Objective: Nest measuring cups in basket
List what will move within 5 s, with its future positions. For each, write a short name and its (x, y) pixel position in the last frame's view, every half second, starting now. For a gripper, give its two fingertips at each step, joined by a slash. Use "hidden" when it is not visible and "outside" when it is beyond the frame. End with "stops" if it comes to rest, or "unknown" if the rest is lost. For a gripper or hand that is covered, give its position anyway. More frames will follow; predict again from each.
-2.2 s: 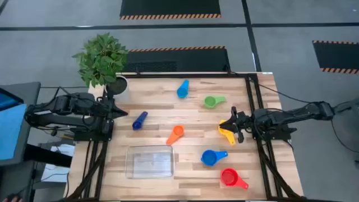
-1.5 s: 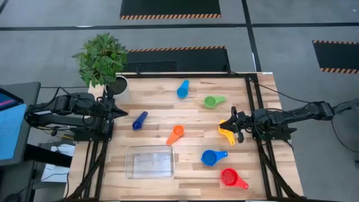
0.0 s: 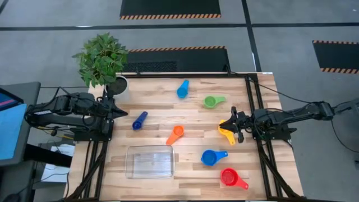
robot's left gripper: (128, 114)/(128, 114) (131, 110)/(131, 110) (132, 97)/(132, 97) (133, 98)/(133, 98) (137, 103)/(137, 103) (148, 114)/(148, 114) (167, 110)/(167, 110) (180, 105)/(180, 107) (181, 107)/(182, 110) (180, 117)/(181, 120) (189, 121)/(190, 124)
robot's right gripper: (219, 127)/(219, 125) (219, 126)/(219, 124) (219, 127)/(219, 125) (220, 123)/(219, 122) (226, 111)/(225, 110) (224, 109)/(224, 107) (236, 106)/(235, 104) (249, 105)/(248, 102) (226, 120)/(224, 117) (228, 128)/(228, 126) (229, 130)/(230, 128)

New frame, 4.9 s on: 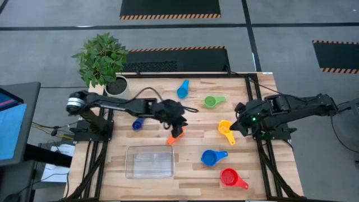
large blue measuring cup: (213, 157) (213, 157) (213, 157) (213, 157) (213, 157) (208, 146) (203, 127) stops
robot's left gripper: (186, 121)/(187, 124) (204, 135)/(204, 138) (214, 146)/(213, 149) (216, 158)/(215, 162) (209, 155)/(208, 159) (206, 138)/(206, 142) (203, 128)/(203, 132) (223, 157)/(222, 161) (220, 167)/(218, 170) (191, 142)/(189, 145) (178, 135)/(176, 139)
robot's right gripper: (229, 130)/(230, 128) (240, 131)/(242, 129) (242, 131)/(244, 129) (242, 131)/(244, 129) (242, 131)/(244, 129) (242, 131)/(244, 129) (242, 131)/(244, 129) (242, 131)/(244, 129) (238, 137)/(239, 136) (235, 153)/(235, 152) (215, 163)/(214, 161)

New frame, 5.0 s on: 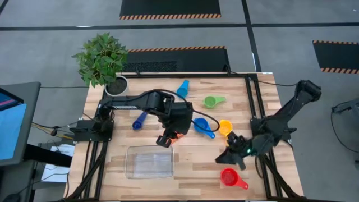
red measuring cup: (233, 178) (233, 178) (233, 178) (233, 178) (233, 178) (233, 178) (233, 178) (229, 177) (214, 169) (202, 163) (200, 162)
robot's left gripper: (178, 135)/(176, 139) (154, 127)/(153, 131) (150, 122)/(150, 126) (154, 122)/(154, 125) stops
robot's right gripper: (215, 163)/(214, 161) (211, 150)/(212, 148) (221, 166)/(223, 164) (230, 185)/(233, 184) (226, 179)/(228, 178) (227, 176)/(230, 175) (229, 174)/(231, 173) (224, 172)/(226, 170) (202, 163)/(204, 162) (192, 159)/(193, 158) (210, 164)/(212, 161)

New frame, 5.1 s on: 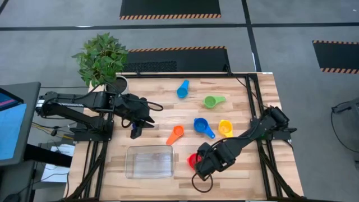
red measuring cup: (200, 162) (200, 162) (200, 162) (200, 162) (200, 162) (200, 162) (200, 162) (200, 162) (197, 163) (191, 157) (180, 154)
robot's left gripper: (154, 123)/(154, 126) (151, 123)/(151, 126) (138, 124)/(138, 127) (127, 120)/(127, 123) (133, 125)/(133, 129) (135, 127)/(135, 131) (135, 127)/(135, 131) (135, 127)/(135, 131) (135, 127)/(135, 131) (135, 127)/(135, 130) (132, 125)/(132, 129)
robot's right gripper: (209, 164)/(213, 160) (202, 156)/(206, 151) (194, 148)/(196, 143) (196, 147)/(198, 142) (196, 153)/(199, 148) (198, 158)/(200, 153) (196, 155)/(198, 150) (196, 155)/(198, 150) (196, 154)/(197, 151) (200, 146)/(200, 146) (167, 137)/(167, 137)

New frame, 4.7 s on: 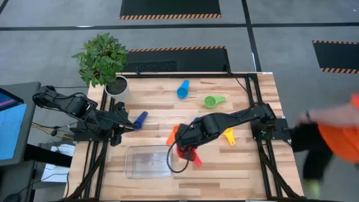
red measuring cup: (187, 154) (174, 155) (160, 156) (155, 160) (156, 163) (157, 163) (149, 164) stops
robot's left gripper: (134, 126)/(134, 130) (131, 124)/(130, 128) (130, 122)/(130, 126) (130, 122)/(130, 125) (130, 122)/(130, 125) (130, 122)/(130, 125) (130, 122)/(130, 125) (128, 124)/(128, 128) (116, 134)/(117, 137) (111, 144)/(113, 147) (109, 149)/(112, 152)
robot's right gripper: (187, 142)/(187, 142) (160, 137)/(161, 137) (152, 146)/(152, 146) (153, 152)/(152, 152) (154, 156)/(154, 156) (153, 159)/(153, 155) (152, 158)/(152, 152) (183, 133)/(184, 128) (212, 127)/(215, 124) (220, 123)/(223, 122) (208, 123)/(210, 121)

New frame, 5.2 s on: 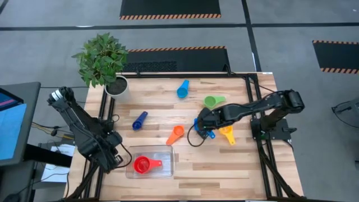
large blue measuring cup: (203, 127) (203, 127) (203, 127) (203, 127) (201, 127) (199, 128) (193, 128) (172, 132) (157, 146) (141, 160) (144, 162)
robot's left gripper: (110, 148)/(113, 151) (110, 149)/(113, 152) (111, 149)/(114, 152) (112, 148)/(115, 151) (113, 148)/(115, 151) (113, 148)/(115, 151) (114, 147)/(116, 150) (109, 143)/(111, 146) stops
robot's right gripper: (205, 124)/(207, 122) (198, 127)/(200, 125) (200, 121)/(202, 119) (201, 121)/(204, 115) (201, 123)/(205, 118) (200, 126)/(204, 121) (192, 122)/(192, 122) (166, 127)/(166, 127) (141, 139)/(141, 139) (138, 154)/(138, 153) (141, 155)/(141, 155)

